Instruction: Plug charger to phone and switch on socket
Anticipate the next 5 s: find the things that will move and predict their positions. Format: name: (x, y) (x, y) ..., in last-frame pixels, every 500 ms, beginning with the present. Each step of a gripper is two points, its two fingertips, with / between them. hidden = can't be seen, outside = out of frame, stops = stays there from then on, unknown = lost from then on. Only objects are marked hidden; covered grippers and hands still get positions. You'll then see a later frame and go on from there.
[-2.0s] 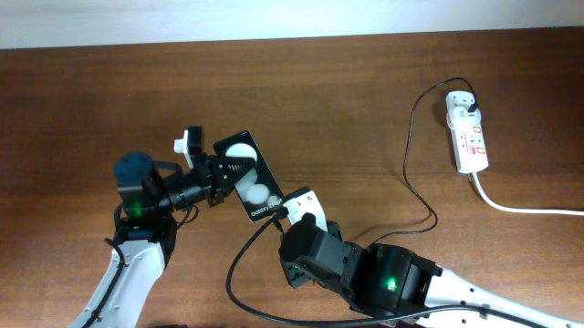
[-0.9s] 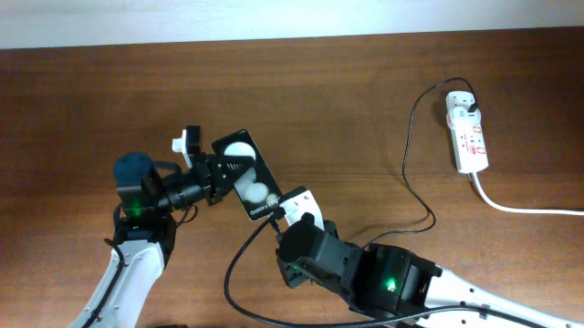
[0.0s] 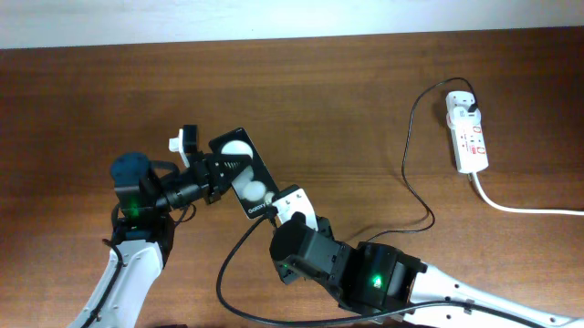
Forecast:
black Galaxy phone: (246, 173) (245, 176) (247, 176) (245, 175) (248, 177) (276, 175) (277, 161) (272, 154) (259, 147) (285, 140) (287, 146)
black charger cable: (383, 202) (381, 204) (381, 204) (380, 203) (379, 204) (389, 204) (386, 198) (384, 194) (379, 190) (388, 190) (389, 191)
robot's left gripper: (250, 161)/(250, 161) (252, 164)/(252, 164) (254, 161)/(254, 161) (252, 163)/(252, 163) (256, 165)/(256, 165) (280, 162)/(280, 162) (291, 140)/(291, 140) (277, 147)/(277, 147) (262, 140)/(262, 140) (289, 133)/(290, 133) (291, 142)/(305, 133)
robot's right gripper: (276, 231)/(277, 231) (270, 236)/(272, 235) (272, 241)/(284, 232) (265, 228)/(266, 228) (258, 233)/(273, 223) (312, 243)/(345, 221) (319, 248)/(357, 223) (314, 249)/(356, 222) (300, 243)/(344, 215) stops

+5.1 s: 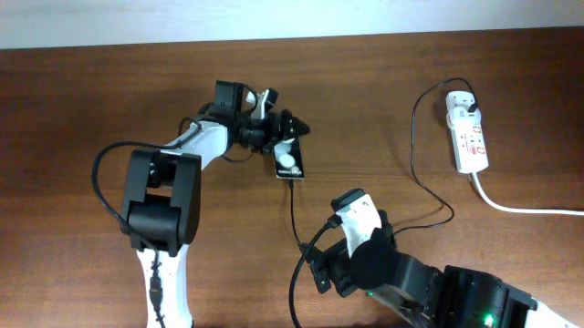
robot's left gripper: (290, 141)/(309, 130) (281, 148)/(306, 136) (275, 143)/(303, 138) (257, 142)/(290, 141) (192, 141)/(240, 142) (137, 206)/(198, 209) (96, 278)/(165, 277) outside outside outside outside
robot's right gripper: (301, 245)/(346, 217) (302, 245)/(346, 217) (302, 247)/(348, 217) (299, 247)/(345, 218) (299, 245)/(346, 220) (288, 243)/(335, 219) (363, 194)/(364, 195) (456, 182)/(456, 182) (485, 137)/(485, 137) (489, 138)/(489, 138) (491, 130)/(491, 130)

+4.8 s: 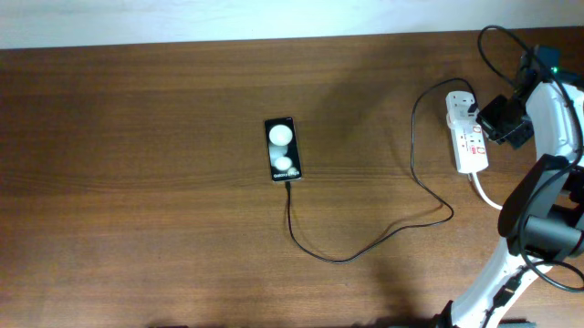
robot's left gripper: outside outside outside outside outside outside outside outside (122, 211)/(179, 208) (146, 202)/(196, 200) (151, 210)/(198, 206)
robot's right gripper: (489, 137)/(489, 137) (493, 127)/(493, 128) (477, 128)/(477, 129) (476, 127)/(476, 127) (472, 129)/(472, 129) (478, 137)/(479, 137) outside outside outside outside outside

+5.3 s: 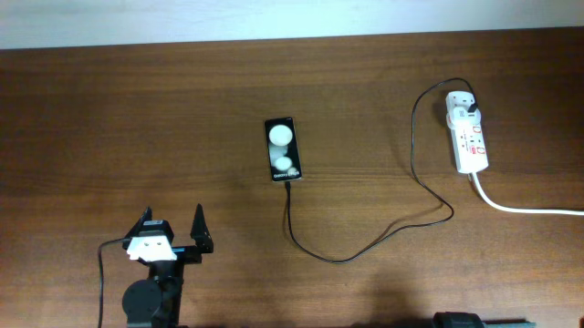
robot's right gripper: outside outside outside outside outside outside outside outside/(551, 322) (446, 205)/(499, 202) (413, 193)/(462, 187) (409, 198)/(456, 193)

